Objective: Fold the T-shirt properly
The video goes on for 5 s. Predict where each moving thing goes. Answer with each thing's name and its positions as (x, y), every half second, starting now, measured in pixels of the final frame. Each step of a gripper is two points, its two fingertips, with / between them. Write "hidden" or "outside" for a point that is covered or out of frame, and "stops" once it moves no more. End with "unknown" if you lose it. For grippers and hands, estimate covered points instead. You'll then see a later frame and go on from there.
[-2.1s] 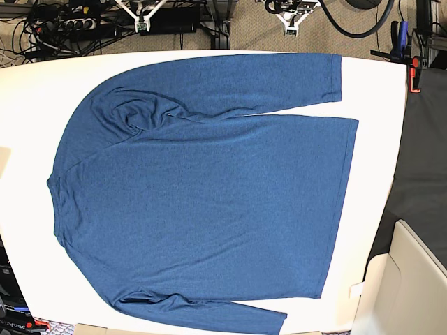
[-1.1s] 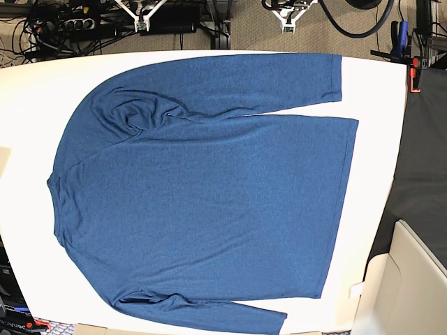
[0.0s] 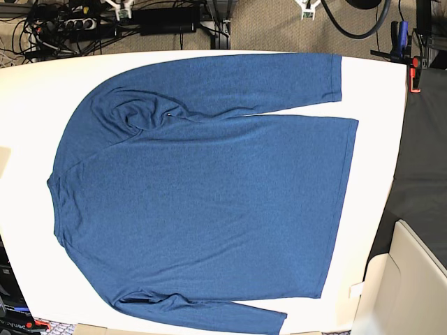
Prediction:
robot's left gripper: outside outside outside (354, 16)/(353, 15) (352, 38)/(349, 38) (320, 70)/(315, 69) (344, 87)/(325, 86) (345, 87)/(325, 87) (340, 78)/(320, 79) (308, 81)/(301, 80) (308, 78)/(305, 77)
robot's right gripper: outside outside (87, 8)/(85, 8) (84, 17)/(83, 18) (58, 33)/(57, 33) (54, 54)/(52, 55) (55, 71)/(47, 72) (60, 78)/(52, 78) (59, 80)/(52, 80) (59, 86)/(51, 86) (70, 90)/(44, 89)

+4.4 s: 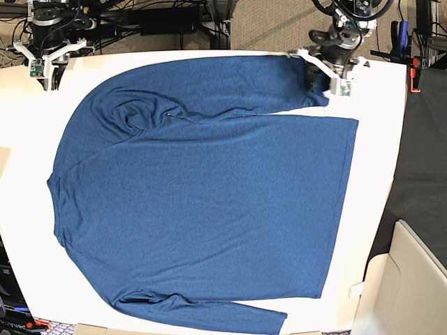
blue long-sleeved T-shirt: (200, 188) (199, 188) (199, 188) (199, 188) (199, 187) (199, 186) (191, 177) (189, 197) stops
robot's left gripper: (314, 82)/(302, 80) (308, 79)/(305, 78) (308, 78)/(306, 77) (313, 78)/(310, 77) (313, 78)/(310, 77) (314, 67)/(311, 67) (322, 61)/(319, 61) (342, 130)/(339, 130) (350, 147)/(347, 147) (353, 128)/(342, 128) (361, 105)/(343, 106)
robot's right gripper: (59, 84)/(51, 84) (66, 87)/(46, 86) (94, 107)/(73, 101) (97, 108)/(81, 96) (94, 118)/(85, 110) (89, 102)/(88, 101) (70, 88)/(69, 88) (69, 109)/(68, 109) (72, 109)/(71, 109) stops

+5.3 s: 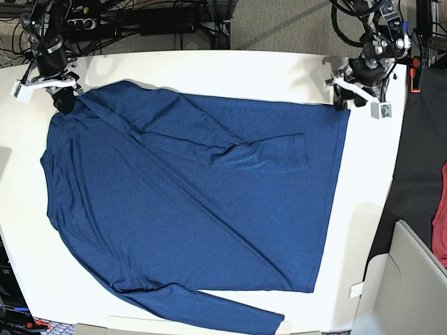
blue long-sleeved T-shirt: (188, 197) (188, 197) (189, 196) (189, 196) (197, 181) (196, 181) (198, 195) (200, 208) (201, 216) stops
robot's left gripper: (354, 104)/(338, 107) (349, 112)/(334, 116) (326, 109)/(325, 109) (334, 110)/(333, 110) (343, 83)/(342, 83) (353, 99)/(352, 99) (359, 154)/(358, 154) (354, 168)/(353, 168) (357, 165)/(350, 167) (358, 142)/(343, 145) (345, 124)/(331, 128)
robot's right gripper: (74, 109)/(73, 109) (74, 109)/(74, 109) (75, 107)/(74, 107) (75, 106)/(74, 105) (81, 87)/(80, 87) (65, 109)/(64, 108) (54, 153)/(54, 152) (62, 175)/(61, 174) (83, 192)/(82, 191) (91, 180)/(81, 172) (78, 153)/(69, 145)

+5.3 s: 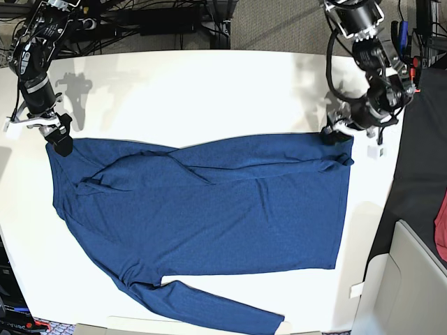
blue long-sleeved T-shirt: (201, 216) (201, 216) (201, 216) (201, 215) (201, 207) (201, 197) (196, 176) (193, 161) (191, 153) (187, 147) (187, 147)
robot's left gripper: (338, 132)/(324, 137) (324, 145)/(323, 145) (324, 144)/(323, 144) (323, 142)/(323, 142) (324, 140)/(323, 141) (328, 121)/(327, 122) (337, 105)/(336, 105) (336, 81)/(335, 81) (345, 78)/(343, 79) (349, 73)/(338, 75) (353, 77)/(339, 80)
robot's right gripper: (73, 152)/(64, 143) (74, 148)/(66, 139) (76, 140)/(68, 131) (66, 151)/(62, 139) (58, 153)/(58, 151) (51, 129)/(51, 128) (38, 111)/(37, 110) (31, 90)/(31, 89) (29, 87)/(29, 86) (34, 83)/(34, 82) (40, 78)/(39, 73)

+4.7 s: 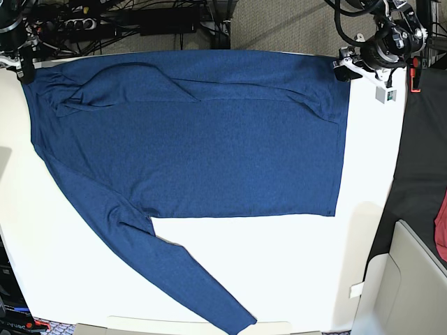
robot's left gripper: (349, 73)/(338, 75) (353, 79)/(339, 81) (373, 77)/(360, 82) (372, 133)/(359, 137) (350, 177)/(339, 182) (332, 207)/(323, 214) (341, 214)/(332, 221) (335, 206)/(327, 214) (314, 203)/(303, 208) (340, 202)/(329, 207) (324, 205)/(313, 209)
robot's right gripper: (34, 82)/(34, 81) (40, 79)/(38, 69) (34, 68)/(31, 52) (20, 138)/(7, 128) (27, 185)/(7, 178) (39, 207)/(20, 199) (30, 214)/(10, 206) (33, 213)/(14, 205) stops

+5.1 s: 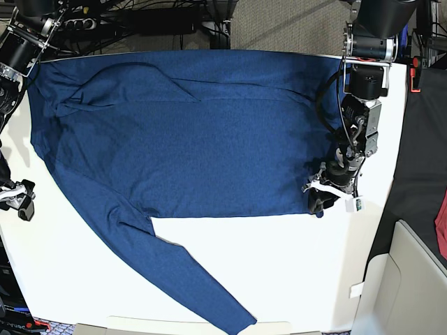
blue long-sleeved T-shirt: (187, 147) (187, 147) (187, 147) (187, 147) (187, 147) (187, 147) (188, 146) (184, 137) (180, 128) (175, 121) (172, 118)
robot's left gripper: (321, 205)/(311, 208) (320, 205)/(319, 206) (316, 205)/(315, 205) (314, 204)/(313, 204) (314, 203)/(313, 203) (313, 205)/(312, 205) (324, 206)/(323, 206) (341, 187)/(340, 187) (341, 165)/(340, 165) (345, 140)/(344, 140) (344, 132)/(343, 132)
robot's right gripper: (34, 214)/(14, 206) (35, 214)/(17, 206) (73, 229)/(53, 223) (87, 219)/(65, 216) (87, 198)/(66, 195) (86, 198)/(85, 198) (83, 191)/(82, 190) (67, 174)/(66, 174) (62, 151)/(62, 150) (50, 136)/(49, 136) (53, 127)/(52, 126)

